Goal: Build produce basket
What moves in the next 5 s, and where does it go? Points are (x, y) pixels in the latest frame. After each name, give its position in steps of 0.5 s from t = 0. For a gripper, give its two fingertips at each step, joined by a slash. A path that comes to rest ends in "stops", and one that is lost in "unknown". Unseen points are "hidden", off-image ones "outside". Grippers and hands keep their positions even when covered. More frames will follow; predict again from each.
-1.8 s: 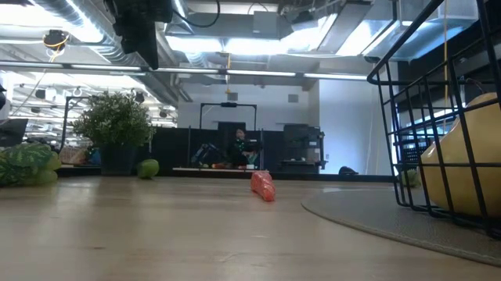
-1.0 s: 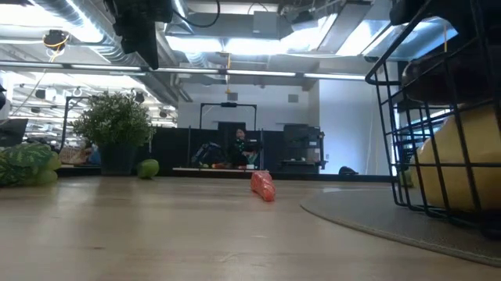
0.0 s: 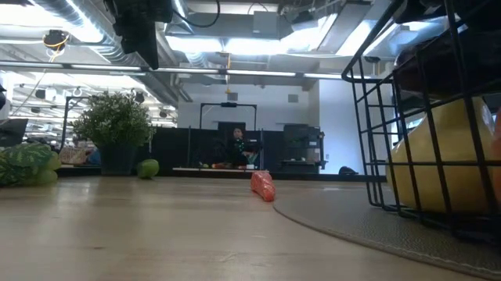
dark purple eggplant: (451, 65) (449, 60) (449, 77) (450, 93) (452, 103) (455, 109) (458, 114) stops
robot's left gripper: (164, 76)/(164, 76) (164, 76)/(164, 76) (164, 76)/(164, 76) (164, 76)/(164, 76) (164, 76)/(164, 76) (164, 76)/(164, 76) (164, 76)/(164, 76) (163, 77)/(163, 77) (159, 62)/(159, 62) (154, 52)/(154, 52) (154, 52)/(154, 52)
robot's right gripper: (499, 90)/(475, 98) outside/(473, 97) outside/(496, 92) outside/(478, 96) outside/(440, 1) outside (242, 19)/(267, 33) (244, 45)/(267, 54) (235, 99)/(258, 106) (246, 149)/(271, 154) (244, 163)/(271, 170)

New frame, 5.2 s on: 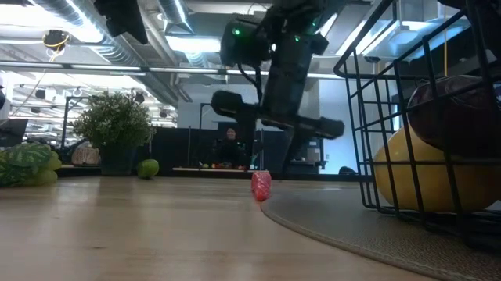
wrinkled red pepper: (261, 185) (269, 185) (276, 186) (248, 127) (266, 36) hidden hidden (466, 9) (460, 63) (459, 76) (459, 76)
robot's left gripper: (154, 52)/(154, 52) (154, 52)/(154, 52) (154, 52)/(154, 52) (154, 52)/(154, 52) (151, 43)/(151, 43) (151, 39)/(151, 39) (154, 38)/(154, 38) (154, 38)/(154, 38) (154, 38)/(154, 38) (139, 40)/(139, 40) (78, 53)/(78, 53)
robot's right gripper: (245, 173)/(271, 180) (254, 190)/(279, 197) (263, 191)/(270, 193) (231, 143)/(238, 145) (245, 39)/(251, 43) outside outside outside/(490, 43) (440, 48)/(424, 69) outside/(397, 13) outside

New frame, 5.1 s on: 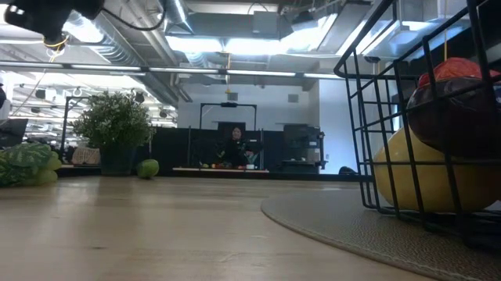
robot's left gripper: (69, 55)/(69, 55) (56, 56)/(56, 56) (55, 56)/(55, 56) (58, 58)/(58, 58) (58, 58)/(58, 58) (54, 55)/(54, 55) (44, 50)/(44, 50) (41, 45)/(42, 45) (47, 58)/(58, 46) (36, 69)/(41, 52) outside
robot's right gripper: outside outside outside (257, 7)/(263, 16) (222, 15)/(228, 26) (217, 7)/(223, 19) stops

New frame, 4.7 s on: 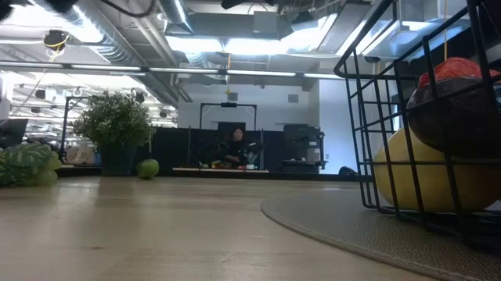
red grape bunch: hidden hidden hidden hidden hidden hidden hidden (14, 62) (43, 55) (83, 42) (114, 24)
robot's left gripper: outside outside outside outside outside outside outside outside (69, 74)/(69, 74) (113, 56)/(113, 56) (148, 6)/(148, 6)
robot's right gripper: (216, 6)/(223, 18) (215, 5)/(221, 16) (215, 4)/(221, 16) (215, 5)/(221, 16) (215, 4)/(221, 16) (215, 4)/(221, 16) (215, 4)/(221, 16) (214, 4)/(221, 16) outside/(213, 9) outside outside

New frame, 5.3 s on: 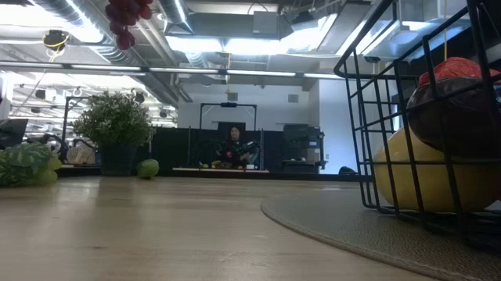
red grape bunch: (128, 12) (141, 9) (145, 12) (148, 13) (149, 14) (151, 14) (161, 14) (185, 15) (225, 18) (307, 10) hidden
robot's left gripper: outside outside outside outside outside outside outside outside outside (116, 7)/outside (111, 11)/outside

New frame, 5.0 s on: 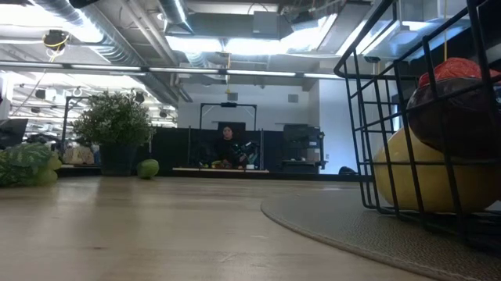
robot's left gripper: (111, 11)/outside (111, 11)/outside (111, 11)/outside (111, 11)/outside (111, 11)/outside (112, 12)/outside (113, 13)/(108, 0) (113, 13)/(108, 0) (113, 13)/(108, 0) (88, 42)/(91, 32) (46, 66)/(55, 62)
robot's right gripper: outside outside outside outside outside outside outside outside outside outside/(470, 8) outside

